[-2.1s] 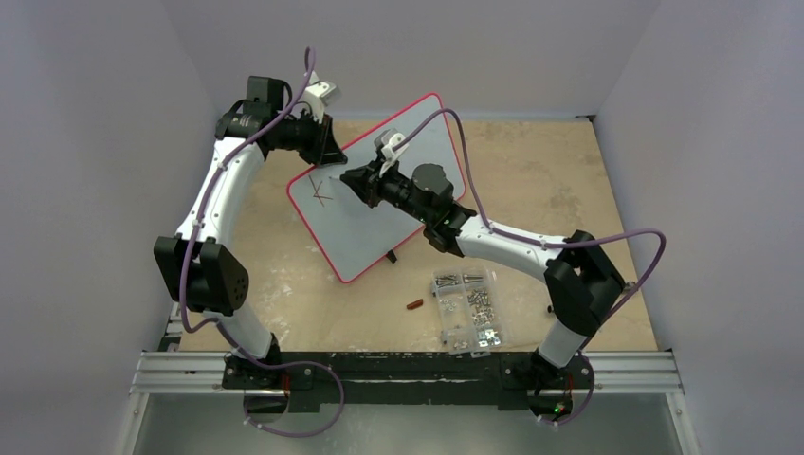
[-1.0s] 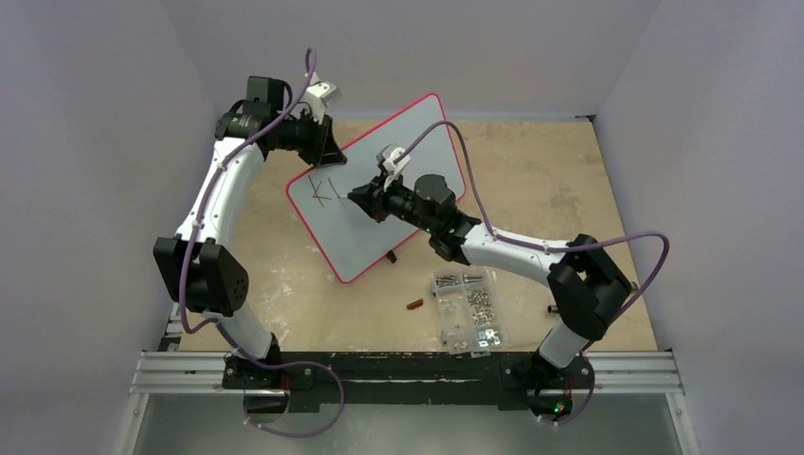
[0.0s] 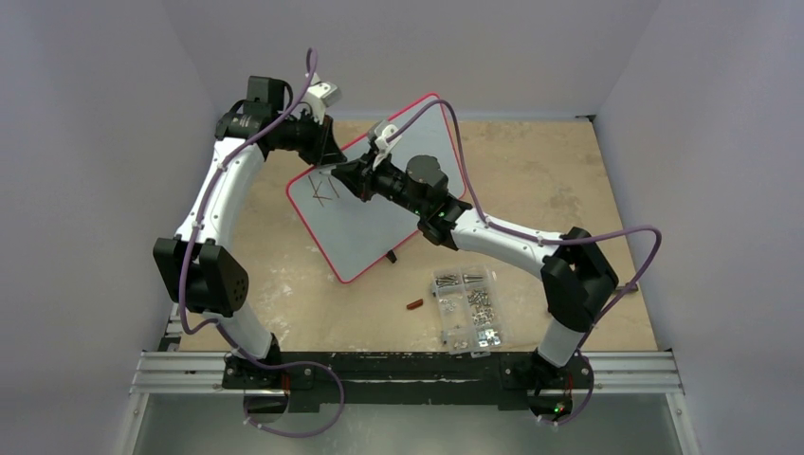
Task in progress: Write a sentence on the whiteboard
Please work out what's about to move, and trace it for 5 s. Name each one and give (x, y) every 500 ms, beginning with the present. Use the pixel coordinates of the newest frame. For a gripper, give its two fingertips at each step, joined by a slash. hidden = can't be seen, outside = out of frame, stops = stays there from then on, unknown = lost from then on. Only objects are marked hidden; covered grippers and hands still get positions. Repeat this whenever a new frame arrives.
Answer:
white marker pen: (333, 173) (340, 171) (344, 174) (348, 175) (350, 180) (355, 189) (349, 179) (349, 173) (353, 173) (359, 180) (364, 179)
robot's right gripper: (335, 168)/(337, 166) (342, 166)/(344, 164) (345, 169)/(347, 167) (350, 171)/(352, 168) (351, 174)/(354, 172) (357, 185)/(359, 183) (351, 173)/(354, 171) (352, 167)/(355, 165) (355, 167)/(357, 165) (362, 176)/(364, 174) (366, 179)/(369, 177)

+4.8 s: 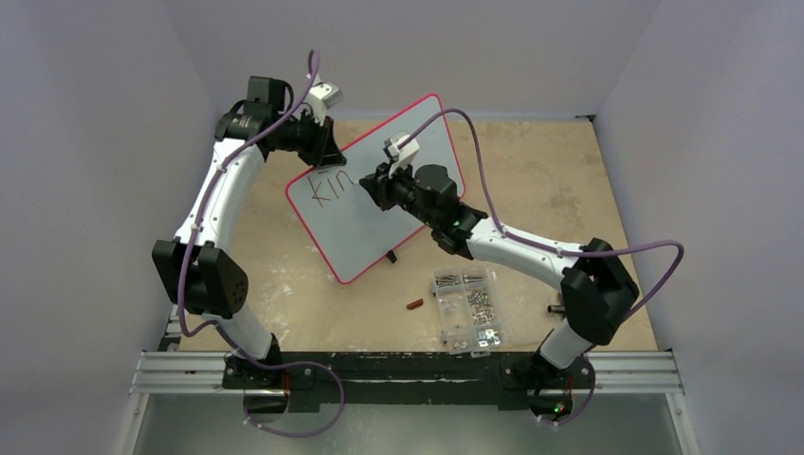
white marker pen: (362, 184) (369, 169) (369, 163) (366, 171) (367, 174) (367, 165) (370, 168) (375, 170) (390, 162) (405, 153) (409, 151)
robot's right gripper: (363, 178)/(366, 176) (372, 166)/(374, 165) (371, 157)/(373, 155) (365, 164)/(367, 162) (370, 177)/(372, 175) (366, 147)/(369, 146) (367, 150)/(370, 148) (376, 169)/(378, 167) (390, 166)/(393, 165) (413, 144)/(416, 143) (412, 146)/(415, 145)

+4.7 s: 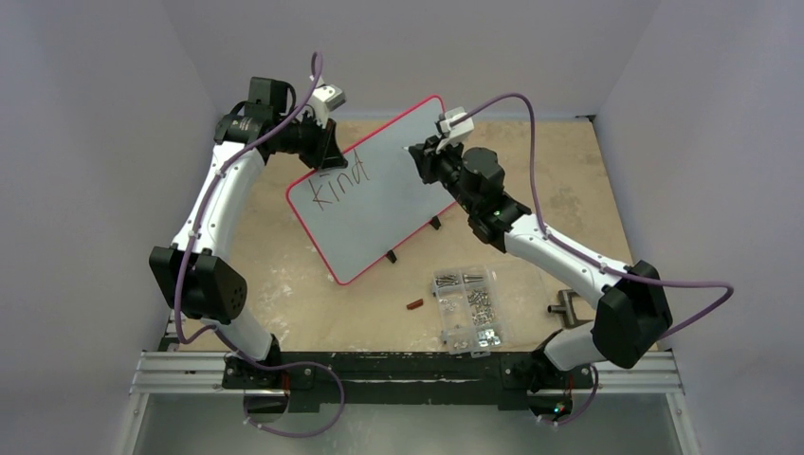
white marker pen: (412, 150) (406, 153) (400, 156) (393, 159) (384, 159) (383, 162) (384, 167) (385, 167) (388, 166) stops
robot's right gripper: (413, 146)/(416, 145) (410, 148)/(413, 147) (401, 151)/(404, 150) (394, 155)/(396, 154) (384, 156)/(387, 154) (384, 157)/(386, 155) (386, 164)/(389, 163) (385, 159)/(387, 157) (384, 150)/(387, 149) (392, 154)/(394, 152) (396, 164)/(398, 163)

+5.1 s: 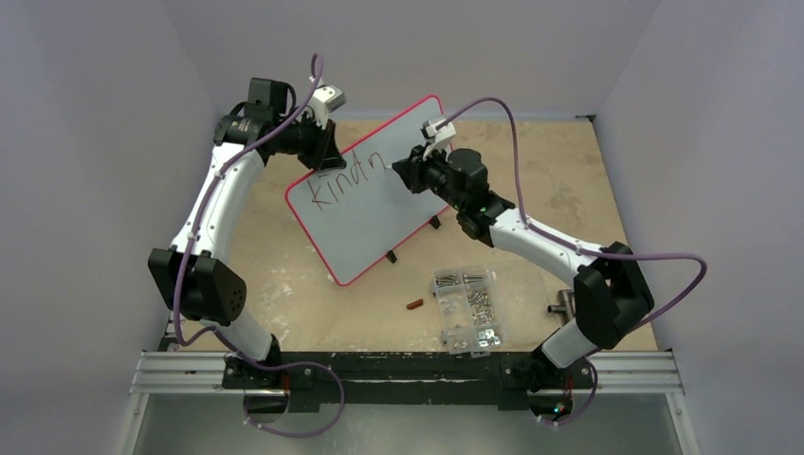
white marker pen: (394, 167) (393, 152) (396, 149) (399, 145) (395, 143) (397, 155) (403, 159) (408, 146) (413, 136) (410, 136) (406, 138)
robot's right gripper: (396, 163)/(399, 161) (395, 148)/(398, 147) (397, 147)/(400, 145) (402, 143)/(405, 142) (398, 139)/(401, 137) (396, 150)/(399, 149) (404, 158)/(407, 157) (406, 147)/(409, 146) (415, 134)/(418, 133) (413, 132)/(416, 131) (408, 135)/(411, 134)

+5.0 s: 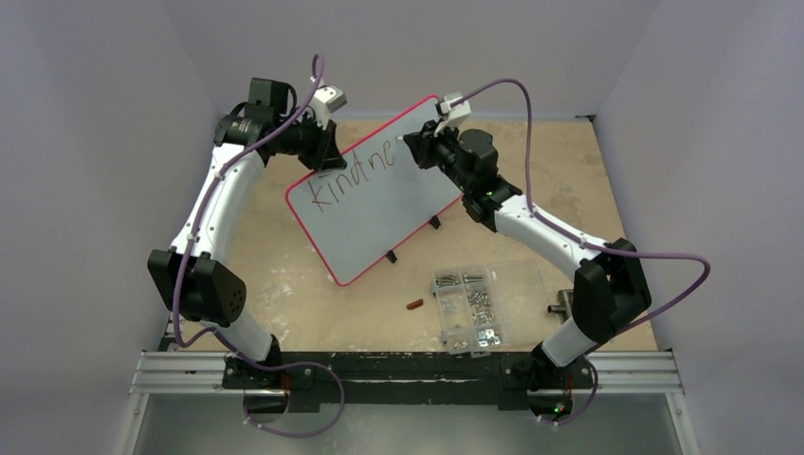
white marker pen: (406, 138) (406, 143) (411, 147) (414, 152) (413, 151) (421, 141) (428, 132) (426, 129) (422, 130) (419, 133) (421, 141)
robot's right gripper: (407, 135)/(410, 134) (406, 141)/(409, 140) (415, 141)/(418, 140) (417, 150)/(420, 149) (408, 154)/(411, 153) (413, 137)/(416, 136) (430, 127)/(433, 127) (430, 123)/(433, 122) (423, 127)/(426, 126) (419, 129)/(422, 129) (422, 139)/(424, 138)

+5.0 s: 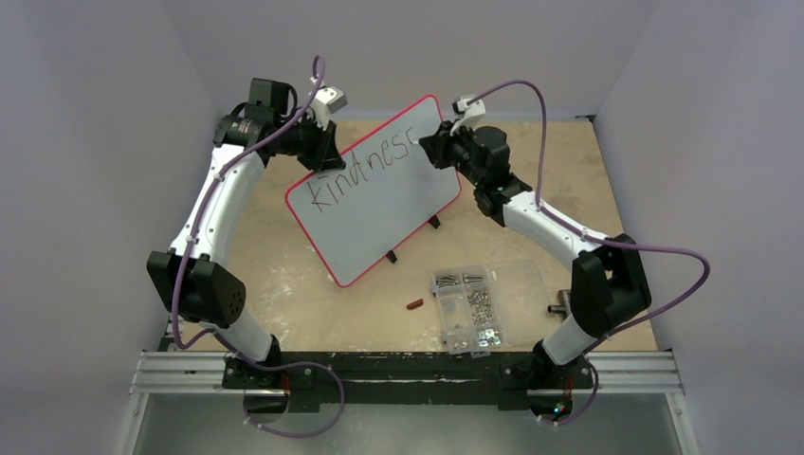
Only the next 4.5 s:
white marker pen: (421, 142) (430, 144) (430, 150) (427, 150) (425, 159) (405, 189) (378, 213) (352, 232) (344, 237) (342, 237)
robot's right gripper: (422, 139)/(425, 139) (432, 141)/(435, 140) (429, 148)/(432, 147) (424, 149)/(427, 148) (428, 154)/(431, 153) (407, 183)/(409, 182) (378, 208)/(380, 206) (348, 237)/(349, 234) stops

